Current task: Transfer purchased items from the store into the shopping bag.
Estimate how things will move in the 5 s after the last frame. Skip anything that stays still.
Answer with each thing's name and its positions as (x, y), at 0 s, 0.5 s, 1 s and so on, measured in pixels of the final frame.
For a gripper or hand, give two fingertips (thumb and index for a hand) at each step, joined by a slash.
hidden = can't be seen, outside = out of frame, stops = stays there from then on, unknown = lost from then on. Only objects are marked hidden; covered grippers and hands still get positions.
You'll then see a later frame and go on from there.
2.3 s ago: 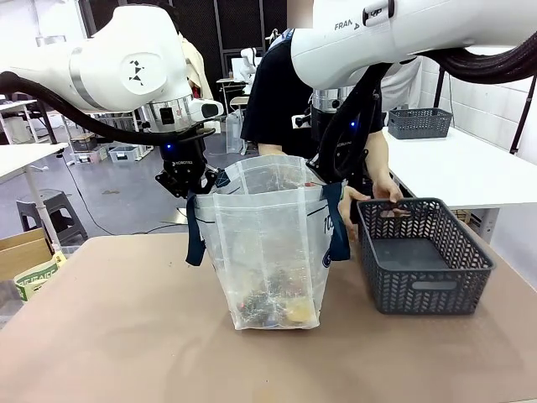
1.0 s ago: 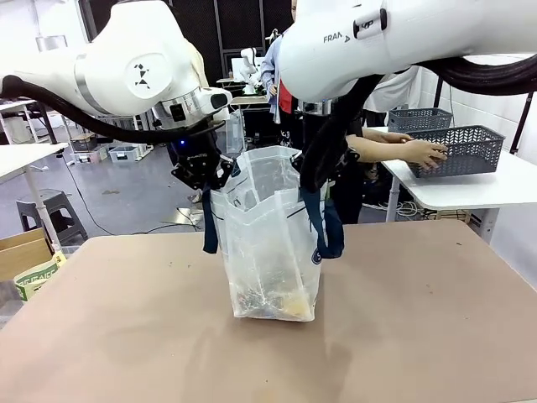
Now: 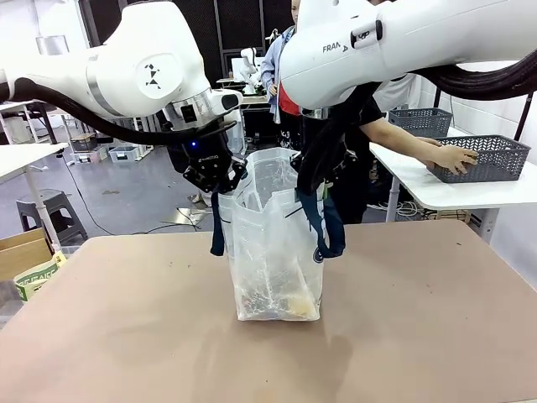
dark gray perforated basket: (420, 123) (420, 123) (420, 123) (420, 123) (420, 123) (420, 123) (418, 126) (425, 135) (439, 140) (446, 141) (446, 141)
hand on the left: (467, 149)/(478, 154) (440, 159)/(448, 166) (391, 193)/(388, 201) (373, 218)/(368, 225) (372, 222)/(366, 231) (367, 225)/(361, 234) (365, 225)/(359, 234) (366, 225)/(360, 234) (364, 225)/(358, 234) (361, 225)/(355, 234) (358, 224)/(352, 233)
hand on the right: (436, 144)/(444, 144) (428, 144)/(439, 140) outside outside outside outside (406, 127)/(409, 118) (410, 134)/(414, 127) (421, 139)/(425, 132) (414, 143)/(419, 137) (382, 153)/(388, 146)
robot's left gripper: (231, 207)/(230, 207) (236, 206)/(236, 206) (245, 205)/(244, 205) (250, 203)/(249, 203) (250, 203)/(249, 203) (250, 204)/(249, 204) (253, 204)/(253, 204) (267, 197)/(257, 198) (286, 185)/(260, 191) (289, 182)/(256, 192) (287, 199)/(254, 206)
robot's right gripper: (321, 198)/(321, 198) (312, 194)/(312, 194) (299, 191)/(298, 191) (287, 190)/(287, 190) (287, 191)/(287, 191) (287, 191)/(287, 191) (280, 192)/(280, 192) (278, 192)/(278, 192) stops

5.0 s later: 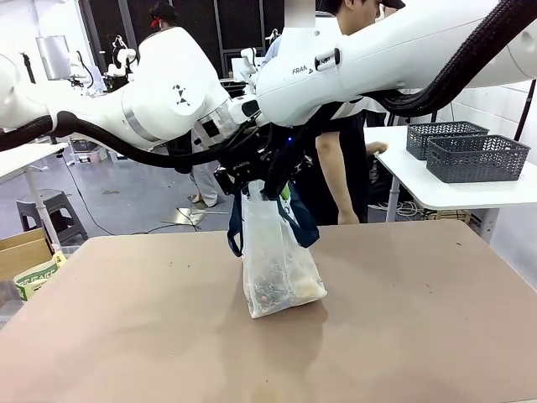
translucent shopping bag with dark blue handles: (277, 239) (278, 240) (279, 241) (279, 242) (279, 242) (279, 242) (279, 242) (279, 242) (279, 242) (279, 242) (263, 236)
hand on the left: (358, 224)/(352, 233) (354, 224)/(348, 233) (350, 225)/(344, 234) (349, 226)/(343, 235) (357, 226)/(352, 235) (360, 229)/(354, 239) (368, 231)/(362, 241) (379, 231)/(373, 241) (386, 230)/(380, 240) (393, 230)/(387, 239) (395, 228)/(389, 238)
robot's left gripper: (287, 199)/(254, 206) (280, 205)/(258, 207) (271, 205)/(265, 206) (267, 205)/(266, 205) stops
robot's right gripper: (276, 192)/(275, 192) (276, 192)/(275, 192) (276, 192)/(275, 192) (275, 192)/(275, 192) (275, 192)/(275, 192) (278, 190)/(271, 189) (297, 178)/(269, 173) (318, 170)/(280, 163) (362, 181)/(328, 179) (379, 162)/(355, 166) (377, 161)/(353, 164)

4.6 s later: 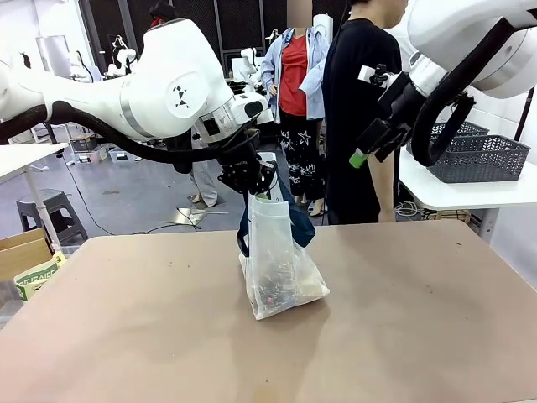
translucent shopping bag with dark blue handles: (279, 242) (259, 234) (239, 226) (212, 215) (158, 197) (143, 199) (145, 199) (144, 186) (108, 173) (80, 175) (74, 209)
hand on the left: (394, 230)/(388, 239) (395, 228)/(389, 238) (396, 226)/(390, 236) (396, 224)/(390, 234) (395, 221)/(388, 230) (392, 220)/(385, 229) (386, 221)/(380, 230) (383, 221)/(376, 230) (378, 221)/(371, 230) (373, 220)/(360, 223) (374, 220)/(361, 223)
robot's left gripper: (266, 206)/(265, 206) (266, 206)/(265, 206) (251, 201)/(250, 201) (202, 164)/(201, 164) (141, 147)/(140, 147) (131, 151)/(130, 150) (133, 152)/(132, 152) (129, 140)/(128, 140) (94, 129)/(93, 129) (55, 138)/(53, 138) (51, 171)/(50, 171)

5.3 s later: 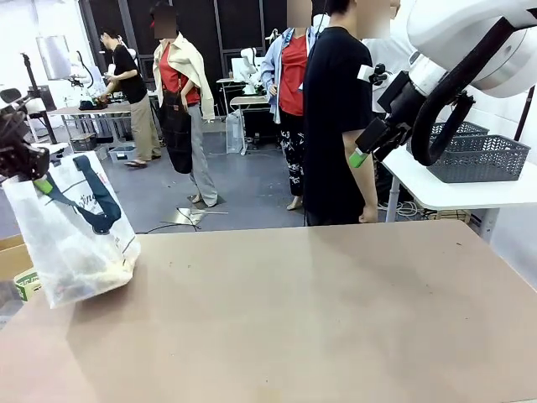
translucent shopping bag with dark blue handles: (71, 229) (68, 243) (69, 246) (70, 249) stops
hand on the left: (374, 220)/(362, 223) (376, 220)/(364, 224) (379, 220)/(367, 224) (380, 221)/(368, 225) (380, 221)/(368, 225) (381, 221)/(369, 225) (381, 221)/(369, 225) (381, 221)/(369, 225) (377, 223)/(367, 229) (373, 226)/(364, 233) (369, 228)/(362, 237)
robot's left gripper: (47, 191)/(46, 192) (43, 208)/(42, 209) (43, 210)/(42, 210) (47, 209)/(37, 210) (53, 198)/(26, 203) (57, 182)/(19, 190) (57, 180)/(19, 187) (57, 181)/(20, 189) (57, 181)/(20, 189) (83, 184)/(54, 189) (110, 181)/(101, 182)
robot's right gripper: (378, 160)/(353, 164) (378, 160)/(353, 164) (378, 160)/(353, 164) (378, 160)/(353, 164) (378, 160)/(353, 164) (378, 160)/(353, 164) (378, 160)/(353, 164) (378, 160)/(353, 164) (378, 160)/(353, 164) (366, 159)/(350, 165) (378, 168)/(373, 175)

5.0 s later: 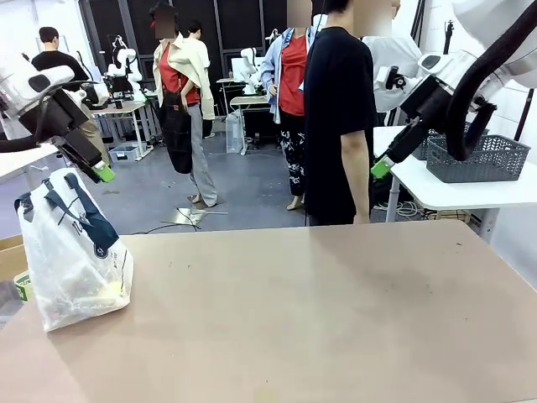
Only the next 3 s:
robot's left gripper: (110, 181)/(101, 182) (113, 185)/(115, 177) (116, 184)/(119, 176) stops

